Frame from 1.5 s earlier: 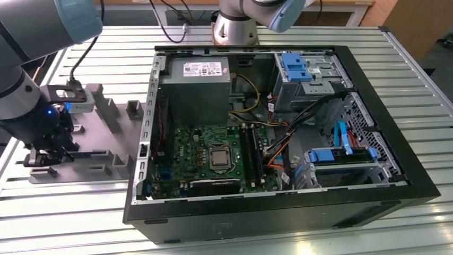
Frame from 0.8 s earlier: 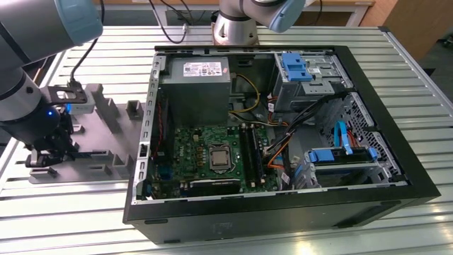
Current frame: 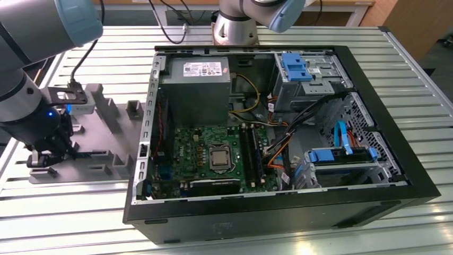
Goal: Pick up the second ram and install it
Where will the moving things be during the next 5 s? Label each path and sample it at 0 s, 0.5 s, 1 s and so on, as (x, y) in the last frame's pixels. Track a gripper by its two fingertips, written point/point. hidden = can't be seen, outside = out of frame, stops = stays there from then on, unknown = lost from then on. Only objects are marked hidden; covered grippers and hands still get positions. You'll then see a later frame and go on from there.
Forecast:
RAM stick: (74, 155) (74, 155) (74, 155) (74, 155) (74, 155) (74, 155) (73, 154) (71, 153) (69, 151) (68, 148) (66, 147)
gripper: (73, 157)/(72, 160) (73, 158)/(72, 160) (73, 158)/(72, 160) (73, 158)/(72, 160) (73, 158)/(72, 160) (73, 158)/(72, 160) (72, 157)/(72, 159) (70, 156)/(70, 157) (68, 154)/(68, 156) (66, 151)/(65, 153) (65, 150)/(64, 152)

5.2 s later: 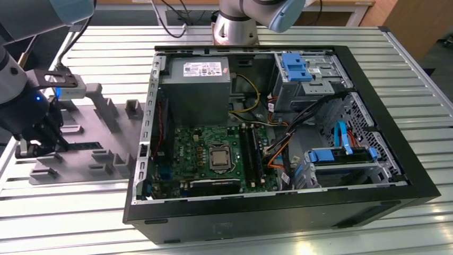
RAM stick: (66, 147) (66, 146) (65, 145) (64, 145) (64, 144) (63, 143) (62, 142) (61, 141) stops
gripper: (64, 150)/(64, 152) (64, 150)/(63, 152) (63, 149)/(63, 151) (62, 148)/(62, 150) (61, 147)/(61, 149) (60, 146)/(60, 148) (60, 145)/(59, 147) (59, 144)/(58, 146) stops

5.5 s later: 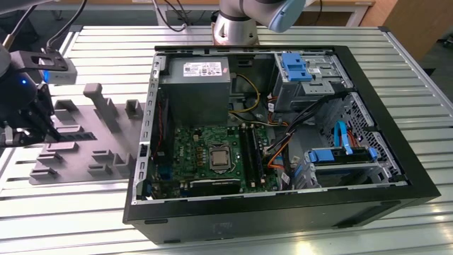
RAM stick: (58, 137) (58, 136) (57, 135) (56, 135) (55, 133) (54, 132) (52, 131) (51, 129) (50, 128) (48, 126) (46, 124)
gripper: (56, 141)/(55, 143) (55, 140)/(54, 142) (54, 139)/(54, 141) (53, 138)/(53, 140) (52, 137)/(52, 139) (51, 136)/(51, 138) (50, 134)/(49, 136) (48, 133)/(47, 134) (47, 131)/(46, 133) (45, 129)/(44, 131) (44, 127)/(43, 129)

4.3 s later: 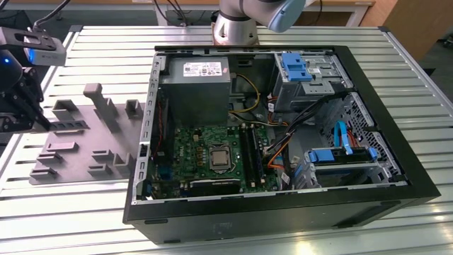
RAM stick: (49, 127) (47, 125) (45, 123) (43, 121) (41, 118) (39, 116) (37, 114) (35, 112) (34, 110) (32, 108) (31, 106)
gripper: (46, 130)/(45, 132) (44, 128)/(43, 130) (43, 126)/(42, 128) (41, 125)/(40, 127) (38, 122)/(37, 124) (37, 120)/(36, 122) (35, 118)/(34, 120) (33, 116)/(33, 118) (32, 115)/(31, 116) (30, 113)/(29, 115) (28, 111)/(27, 113)

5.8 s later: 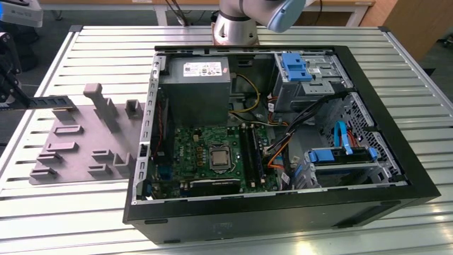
RAM stick: (28, 103) (26, 100) (24, 98) (23, 96) (21, 93) (19, 90) (17, 87) (16, 85) stops
gripper: (25, 107)/(24, 109) (22, 105)/(21, 107) (20, 102)/(19, 104) (18, 100)/(17, 102) (15, 97)/(14, 99) (13, 95)/(12, 97) (11, 92)/(9, 94) stops

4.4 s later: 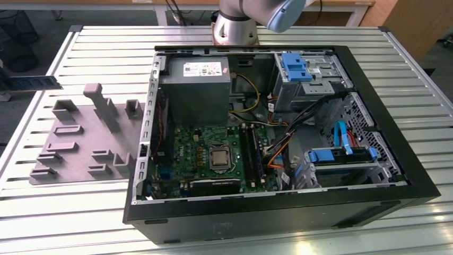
RAM stick: (14, 84) (16, 84) (17, 84) (19, 84) (20, 84) (22, 84) (23, 84) (24, 84) stops
gripper: (8, 89)/(7, 91) (9, 89)/(8, 91) (10, 89)/(9, 91) (13, 89)/(11, 91) (14, 89)/(13, 91) (16, 89)/(15, 91) (17, 89)/(16, 91) (18, 89)/(17, 91) stops

